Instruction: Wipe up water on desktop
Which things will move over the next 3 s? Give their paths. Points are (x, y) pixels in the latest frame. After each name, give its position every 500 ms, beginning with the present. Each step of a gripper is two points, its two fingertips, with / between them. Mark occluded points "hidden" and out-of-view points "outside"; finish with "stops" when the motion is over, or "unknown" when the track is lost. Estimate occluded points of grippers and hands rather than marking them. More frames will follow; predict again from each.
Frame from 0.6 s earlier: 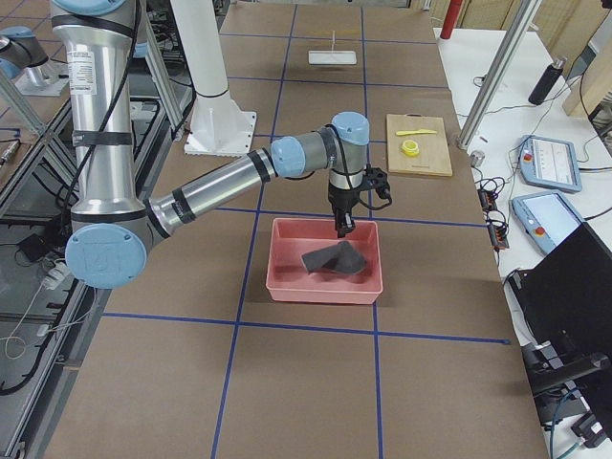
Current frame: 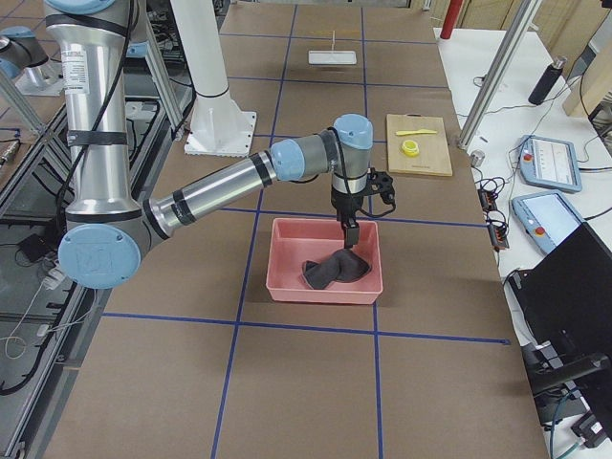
robot's right gripper: (340, 223)/(347, 247) (354, 248)/(356, 279) (349, 274)/(346, 306) (347, 283)/(343, 315) stops

